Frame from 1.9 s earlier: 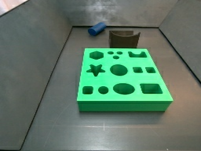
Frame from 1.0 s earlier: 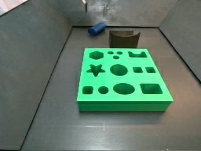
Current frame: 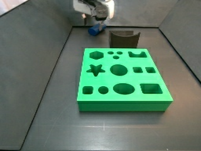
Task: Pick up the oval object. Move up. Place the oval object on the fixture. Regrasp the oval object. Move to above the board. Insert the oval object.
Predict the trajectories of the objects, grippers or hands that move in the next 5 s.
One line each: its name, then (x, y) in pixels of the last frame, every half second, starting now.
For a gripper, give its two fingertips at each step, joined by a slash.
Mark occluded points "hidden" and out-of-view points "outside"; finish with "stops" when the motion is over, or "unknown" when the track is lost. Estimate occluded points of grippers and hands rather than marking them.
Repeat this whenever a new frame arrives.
blue oval peg: (97, 29) (96, 29) (96, 29) (96, 29) (95, 29) (95, 21) (95, 13) (95, 4) (96, 0) (103, 3) (112, 9)
gripper: (100, 30)/(87, 26) (99, 34)/(86, 30) (96, 33)/(90, 31) (97, 33)/(91, 31) (97, 33)/(92, 31) (97, 25)/(91, 23) (97, 17)/(91, 16) (97, 6)/(91, 5) outside (109, 9)/(100, 10) (118, 14)/(109, 15)

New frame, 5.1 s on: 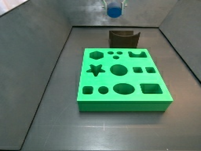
blue oval peg: (114, 9) (123, 4) (126, 1) (125, 3) (125, 10) (124, 25) (124, 34) stops
gripper: (120, 15)/(111, 15) (131, 8)/(121, 9) (133, 4)/(123, 5) (133, 4)/(123, 4) (131, 12)/(122, 13) (130, 28)/(121, 27) (130, 36)/(121, 35) (136, 34)/(117, 33) (139, 20)/(119, 20) (143, 8)/(121, 7) (145, 1)/outside

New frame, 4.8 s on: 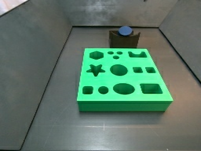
blue oval peg: (124, 34) (124, 34) (124, 34) (124, 34) (124, 34) (124, 34) (124, 34) (124, 34) (124, 34) (124, 34) (127, 25)
gripper: (145, 0)/outside (144, 2)/outside (143, 1)/outside outside outside outside (138, 4)/(116, 4) (134, 20)/(115, 20) (133, 32)/(114, 32) (133, 34)/(115, 34) (131, 29)/(122, 29)

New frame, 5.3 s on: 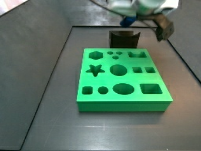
blue oval peg: (129, 19) (134, 3) hidden hidden hidden hidden (102, 0) (106, 0) (117, 3) (125, 16) (132, 31)
gripper: (134, 21)/(125, 21) (139, 4)/(130, 4) outside outside outside outside outside outside outside (137, 4)/(116, 3) (144, 25)/(125, 24)

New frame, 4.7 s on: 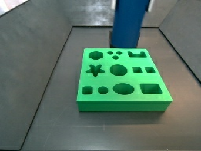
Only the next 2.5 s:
blue oval peg: (129, 21) (133, 37) (135, 53) (132, 67) (130, 72) (123, 78)
gripper: (142, 12)/(121, 12) (144, 32)/(125, 32) (145, 50)/(127, 50) (141, 65)/(125, 64) (140, 68)/(124, 68) (131, 76)/(116, 75)

